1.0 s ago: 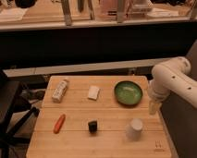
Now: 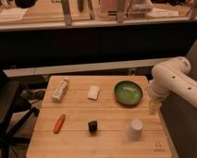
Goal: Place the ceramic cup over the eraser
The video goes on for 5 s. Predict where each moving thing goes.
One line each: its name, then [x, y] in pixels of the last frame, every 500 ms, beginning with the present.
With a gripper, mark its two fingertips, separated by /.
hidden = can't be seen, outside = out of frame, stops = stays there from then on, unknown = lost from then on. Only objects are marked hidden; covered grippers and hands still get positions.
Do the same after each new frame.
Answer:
robot's right gripper: [152, 114]/[147, 92] [152, 114]/[147, 92] [152, 115]/[146, 93] [148, 123]/[140, 100] [144, 127]/[134, 105] [142, 130]/[131, 109] [142, 132]/[131, 111] [144, 133]/[131, 112] [144, 134]/[132, 113] [145, 134]/[134, 115] [144, 133]/[136, 118]

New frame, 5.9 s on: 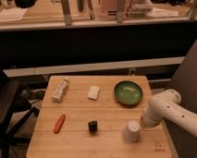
white ceramic cup: [131, 132] [131, 132] [131, 132] [131, 132] [132, 132] [132, 131] [133, 131] [130, 130] [126, 129] [122, 128] [118, 126]
robot's right gripper: [146, 132]/[139, 120] [150, 135]/[137, 114] [150, 137]/[136, 115] [141, 142]/[126, 120] [140, 142]/[126, 121] [140, 140]/[127, 120] [136, 132]/[132, 126] [135, 129]/[134, 127] [137, 123]/[137, 122] [131, 120]/[130, 119] [124, 118]/[123, 117]

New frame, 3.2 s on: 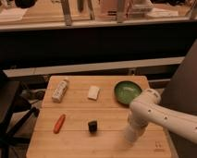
white ceramic cup: [133, 131] [129, 130] [124, 128] [120, 127] [116, 126] [112, 124] [107, 123] [103, 121] [99, 120] [94, 119] [90, 117]
robot's right gripper: [135, 130]/[133, 128] [136, 125]/[135, 124] [136, 123]/[135, 122] [130, 119]/[129, 118] [123, 118]/[122, 116] [114, 116]/[113, 115] [106, 115]/[105, 114] [101, 114]/[100, 113] [96, 114]/[95, 113] [95, 113]/[94, 112] [93, 112]/[92, 111]

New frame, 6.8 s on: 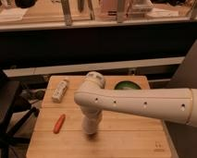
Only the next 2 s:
robot's right gripper: [95, 120]/[90, 116] [91, 118]/[89, 117] [93, 120]/[86, 115] [100, 125]/[82, 112] [103, 127]/[84, 112]

